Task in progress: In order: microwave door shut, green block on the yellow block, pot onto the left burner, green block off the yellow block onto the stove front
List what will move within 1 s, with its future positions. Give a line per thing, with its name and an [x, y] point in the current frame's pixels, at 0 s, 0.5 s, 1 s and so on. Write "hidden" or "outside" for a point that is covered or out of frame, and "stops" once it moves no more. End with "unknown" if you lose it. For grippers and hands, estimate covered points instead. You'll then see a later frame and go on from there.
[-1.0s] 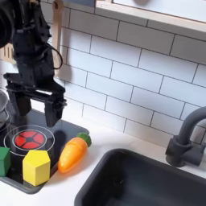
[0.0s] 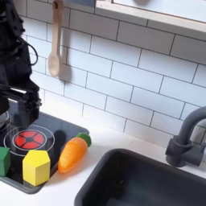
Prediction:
gripper: [15, 110] outside outside

